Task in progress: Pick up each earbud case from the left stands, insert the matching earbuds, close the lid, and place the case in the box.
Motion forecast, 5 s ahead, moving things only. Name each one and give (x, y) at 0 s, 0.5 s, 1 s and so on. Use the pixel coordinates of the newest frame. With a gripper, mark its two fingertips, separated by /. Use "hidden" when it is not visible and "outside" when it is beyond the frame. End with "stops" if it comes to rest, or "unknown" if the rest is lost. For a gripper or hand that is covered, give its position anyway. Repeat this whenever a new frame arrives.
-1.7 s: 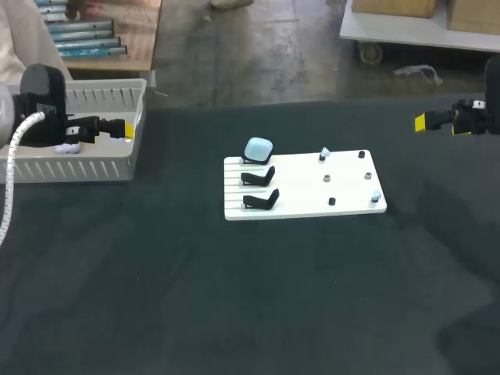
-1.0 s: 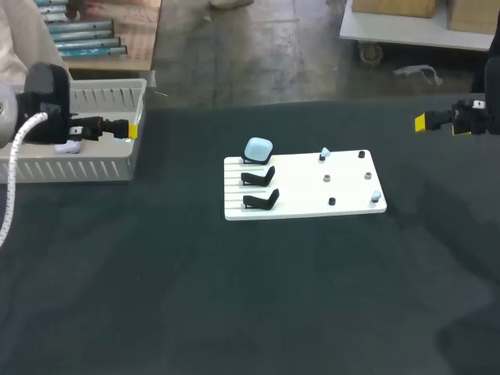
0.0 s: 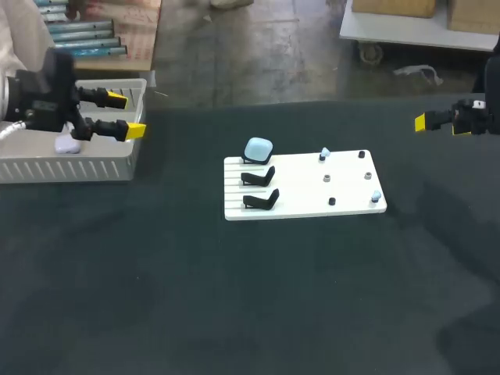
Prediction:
robot's left gripper: (126, 104)/(142, 129) (149, 108)/(159, 138) (198, 119)/(203, 149) (221, 127)/(228, 156) (224, 128)/(234, 156) (224, 128)/(234, 156) (229, 130)/(235, 160) (238, 130)/(244, 159) (248, 133)/(253, 162) (253, 137)/(256, 163) (256, 141)/(259, 161)

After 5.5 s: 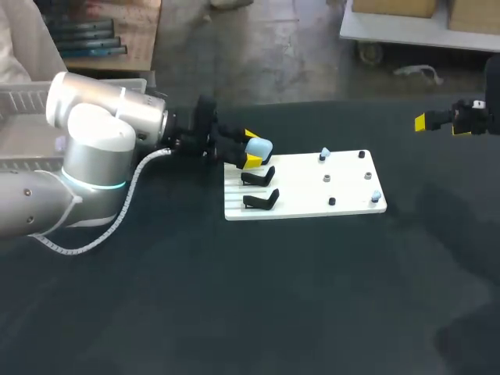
light blue earbud case: (259, 149) (259, 149) (259, 149) (259, 149) (257, 148) (253, 128) (271, 117) (289, 116) (305, 117) (321, 118) (306, 114)
robot's left gripper: (259, 143)/(261, 161) (260, 146)/(261, 160) (261, 148)/(262, 160) (261, 149)/(262, 159) (259, 149)/(260, 156) (255, 129)/(255, 136) (272, 117)/(273, 125) (302, 115)/(303, 124) (319, 117)/(320, 125) stops
robot's right gripper: (418, 127)/(454, 130) (418, 127)/(454, 130) (418, 127)/(454, 130) (418, 127)/(454, 130) (418, 127)/(454, 130) (418, 127)/(454, 130) (394, 132)/(429, 131) (361, 135)/(395, 132) (340, 130)/(372, 125) (333, 124)/(364, 120) (338, 117)/(368, 113)

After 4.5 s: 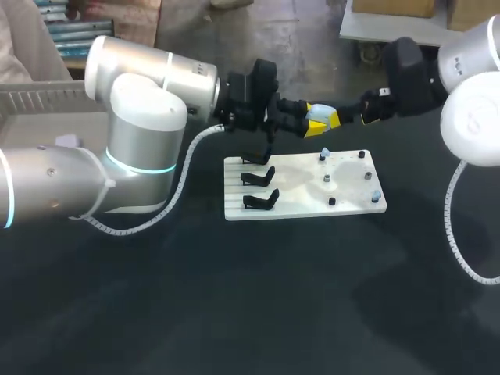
light blue earbud case: (321, 118) (306, 114) (292, 111) (278, 110) (269, 113) stops
robot's left gripper: (323, 118)/(324, 127) (321, 116)/(322, 125) (300, 107)/(301, 116) (280, 113)/(281, 122) (273, 115)/(274, 124) stops
robot's right gripper: (333, 124)/(364, 120) (338, 117)/(368, 113) (353, 125)/(384, 119) (361, 153)/(398, 148) (369, 178)/(410, 174) (369, 180)/(412, 175) (370, 188)/(415, 179) (363, 203)/(407, 186) (363, 208)/(403, 189) (365, 207)/(391, 194) (368, 202)/(388, 194)

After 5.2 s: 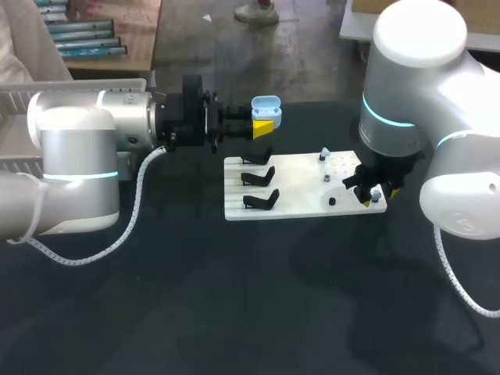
light blue earbud: (377, 196) (377, 196) (375, 191) (372, 184) (370, 177) (355, 155) (351, 148) (340, 138) (331, 132) (325, 128) (316, 123)
robot's right gripper: (368, 202)/(388, 194) (371, 203)/(389, 195) (372, 200)/(385, 195) (375, 198)/(382, 195) (370, 185)/(378, 182) (352, 160)/(361, 157) (347, 151)/(356, 148) (338, 139)/(348, 138) (323, 132)/(332, 136) (322, 132)/(331, 136) (315, 124)/(324, 127)

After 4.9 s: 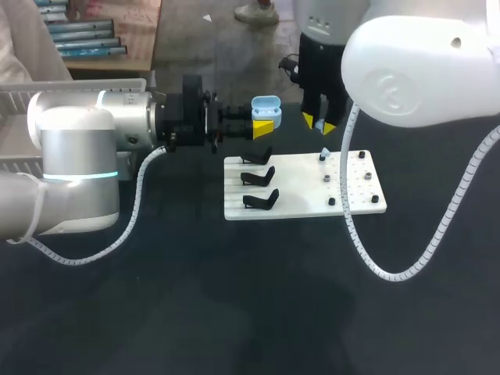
light blue earbud: (320, 126) (301, 110) (284, 98) (274, 100) (270, 102) (271, 104) (271, 105) (272, 105) (272, 107) stops
robot's right gripper: (318, 127)/(327, 131) (297, 107)/(306, 110) (281, 97)/(291, 99) (273, 101)/(282, 102) (269, 101)/(278, 103) (269, 104)/(278, 105) (270, 104)/(279, 105) (271, 104)/(280, 105) (270, 106)/(279, 107) stops

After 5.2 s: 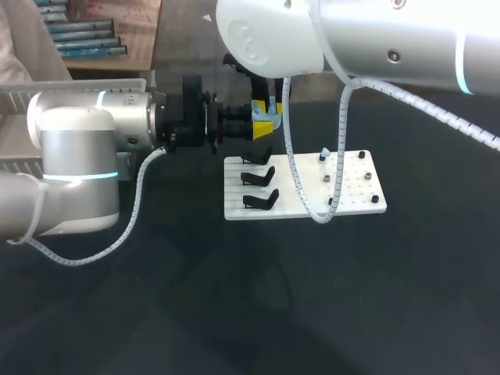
robot's right gripper: (270, 111)/(279, 112) (267, 110)/(280, 111) (261, 99)/(287, 102) (282, 109)/(335, 117) (301, 120)/(352, 130) (302, 120)/(352, 132) (315, 129)/(362, 142) (312, 145)/(355, 158) (311, 150)/(346, 160) (315, 153)/(336, 160) (318, 153)/(336, 160)

